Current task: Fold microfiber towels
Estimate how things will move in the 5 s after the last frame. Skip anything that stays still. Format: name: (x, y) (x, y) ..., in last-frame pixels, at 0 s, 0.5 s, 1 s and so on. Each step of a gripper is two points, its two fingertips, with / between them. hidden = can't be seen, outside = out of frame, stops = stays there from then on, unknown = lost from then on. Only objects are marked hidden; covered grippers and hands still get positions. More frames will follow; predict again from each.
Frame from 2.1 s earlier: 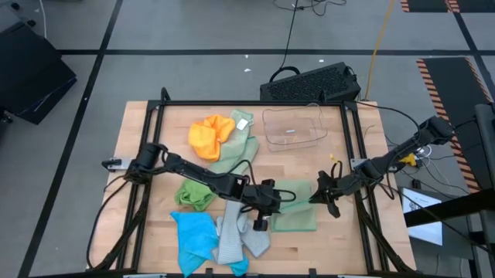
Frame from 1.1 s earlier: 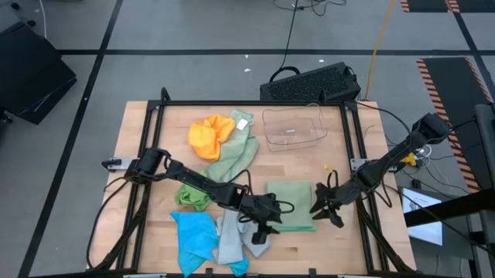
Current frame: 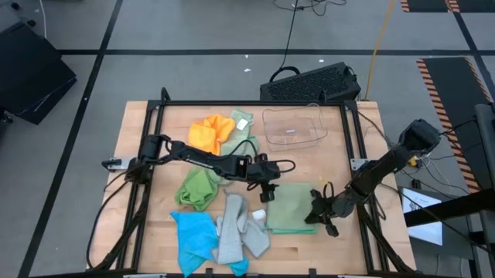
pale green folded towel: (291, 208) (292, 208) (292, 208) (292, 208) (286, 203) (288, 207) (289, 211) (290, 196) (291, 188) (291, 199) (291, 204)
robot's left gripper: (276, 175)/(278, 185) (276, 179)/(277, 189) (276, 184)/(277, 192) (278, 189)/(278, 190) (280, 179)/(280, 180) (277, 187)/(277, 188) (279, 206)/(278, 206) (279, 196)/(279, 197) (281, 185)/(281, 186) (278, 206)/(278, 206) (280, 183)/(280, 184)
robot's right gripper: (306, 224)/(306, 222) (310, 201)/(311, 195) (309, 189)/(312, 180) (305, 194)/(307, 188) (303, 188)/(303, 187) (306, 181)/(306, 181) (304, 194)/(304, 193) (304, 188)/(304, 187) (305, 174)/(305, 174) (303, 194)/(303, 194) (303, 178)/(303, 178)

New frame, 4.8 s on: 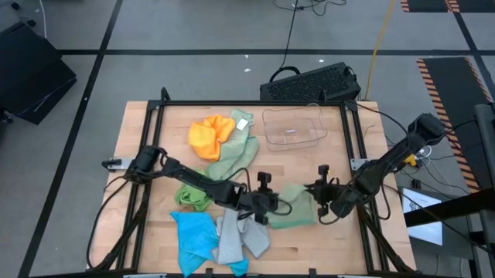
pale green folded towel: (291, 206) (292, 200) (291, 202) (291, 204) (292, 205) (292, 206) (291, 205) (291, 201) (290, 198) (293, 162) (296, 122)
robot's left gripper: (280, 193)/(280, 193) (281, 186)/(281, 187) (280, 206)/(280, 206) (281, 214)/(281, 215) (280, 215)/(280, 218) (282, 213)/(281, 221) (280, 193)/(283, 204) (278, 201)/(280, 212) (280, 202)/(280, 203) (277, 165)/(277, 166) (282, 120)/(282, 121)
robot's right gripper: (302, 187)/(302, 187) (304, 179)/(304, 179) (306, 195)/(306, 194) (308, 205)/(307, 201) (304, 205)/(303, 196) (297, 211)/(297, 210) (296, 211)/(296, 211) (296, 210)/(296, 210) (299, 210)/(298, 205) (305, 170)/(308, 162) (307, 161)/(310, 154)

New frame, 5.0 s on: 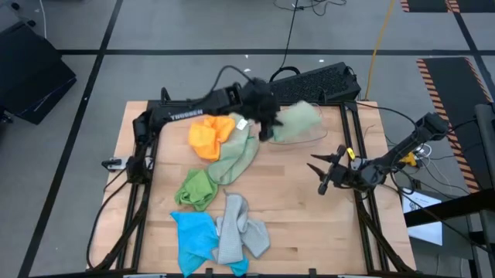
pale green folded towel: (295, 122) (296, 123) (294, 127) (291, 131) (290, 128) (288, 126) (287, 125) (286, 123) (285, 122) (284, 124) (285, 128)
robot's right gripper: (307, 162)/(310, 155) (307, 157)/(311, 150) (308, 141)/(313, 135) (292, 126)/(295, 118) (293, 126)/(293, 115) (288, 130)/(286, 116) (284, 134)/(284, 121) (286, 134)/(286, 122) (293, 121)/(294, 120) (301, 121)/(301, 121) (298, 128)/(298, 128)

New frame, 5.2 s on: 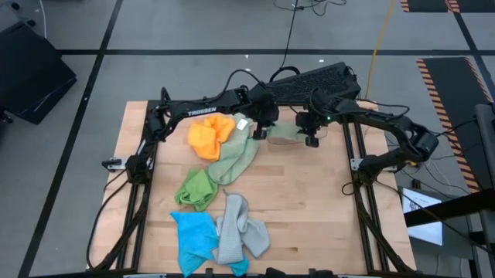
robot's left gripper: (275, 125)/(275, 125) (272, 123)/(272, 124) (273, 128)/(273, 129) (271, 127)/(272, 129) (271, 127)/(271, 128) (271, 126)/(271, 128) (271, 120)/(273, 124) (279, 116)/(281, 124) (277, 116)/(277, 118) (273, 118)/(274, 119) (254, 113)/(254, 113)
robot's right gripper: (297, 132)/(297, 132) (294, 135)/(293, 134) (295, 138)/(295, 137) (296, 135)/(296, 131) (296, 124)/(297, 116) (287, 129)/(287, 128) (287, 121)/(287, 121) (289, 121)/(289, 121) (291, 120)/(291, 120) (283, 128)/(283, 128) (277, 130)/(277, 130)

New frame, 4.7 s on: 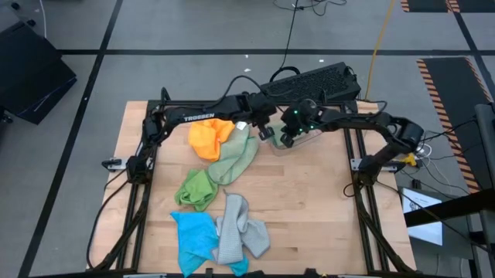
robot's left gripper: (267, 118)/(267, 118) (251, 117)/(251, 118) (252, 122)/(252, 122) (258, 127)/(258, 127) (260, 127)/(260, 127) (260, 128)/(260, 128) (260, 128)/(260, 128) (266, 132)/(266, 133) (284, 150)/(284, 150) (285, 148)/(287, 157) (287, 144)/(288, 151)
robot's right gripper: (281, 130)/(281, 130) (278, 134)/(278, 134) (280, 128)/(280, 128) (291, 126)/(291, 126) (291, 122)/(291, 122) (297, 122)/(297, 122) (296, 124)/(296, 124) (308, 113)/(308, 113) (319, 108)/(319, 108) (312, 124)/(312, 124) (322, 119)/(322, 119)

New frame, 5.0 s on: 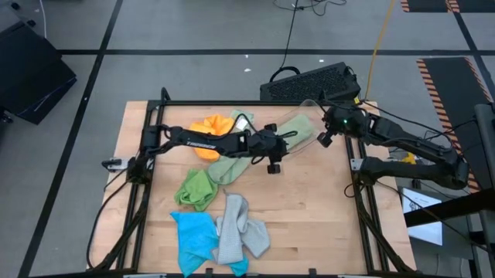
pale green folded towel: (294, 131) (294, 128) (289, 119) (288, 117) (288, 118) (288, 119) (286, 119) stops
clear plastic bin: (298, 130) (298, 125) (293, 118) stops
robot's left gripper: (287, 144)/(288, 151) (281, 139)/(281, 145) (264, 119)/(265, 125) (258, 127)/(260, 132) (262, 127)/(264, 132) (257, 128)/(258, 134) (255, 128)/(257, 134) (245, 126)/(247, 132) (237, 157)/(239, 162) (228, 155)/(231, 163) (236, 162)/(236, 163)
robot's right gripper: (322, 119)/(322, 119) (313, 129)/(313, 129) (310, 133)/(310, 133) (326, 111)/(326, 111) (317, 117)/(317, 117) (326, 114)/(326, 114) (326, 122)/(326, 122) (322, 130)/(322, 130) (311, 149)/(311, 149) (295, 160)/(295, 160) (284, 164)/(284, 164)

